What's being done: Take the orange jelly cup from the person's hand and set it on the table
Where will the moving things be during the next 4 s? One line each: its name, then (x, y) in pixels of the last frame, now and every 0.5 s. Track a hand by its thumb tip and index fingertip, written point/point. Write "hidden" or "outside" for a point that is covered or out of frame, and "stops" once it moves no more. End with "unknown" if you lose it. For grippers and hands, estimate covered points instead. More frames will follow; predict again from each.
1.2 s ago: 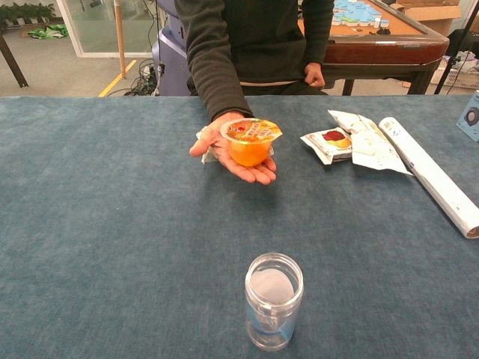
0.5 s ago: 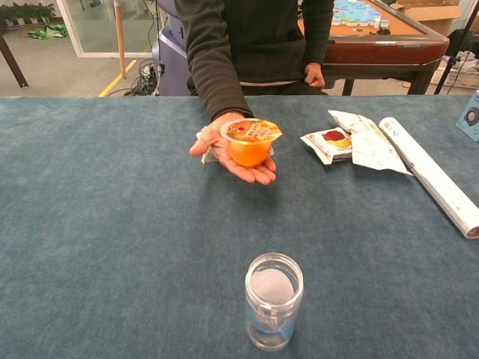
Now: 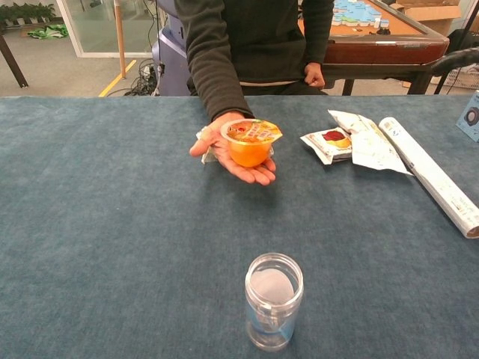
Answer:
orange jelly cup: (250, 142) (251, 142) (251, 142) (250, 142) (252, 129) (302, 128) (330, 153) (323, 167) (316, 167)
five-fingered robot hand: (478, 136)/(432, 70) (356, 142)/(308, 83) (285, 148)/(240, 96) (262, 159)/(216, 115) (256, 142)/(223, 108) (306, 139)/(275, 107) (339, 158)/(305, 123) (366, 152)/(328, 110) outside

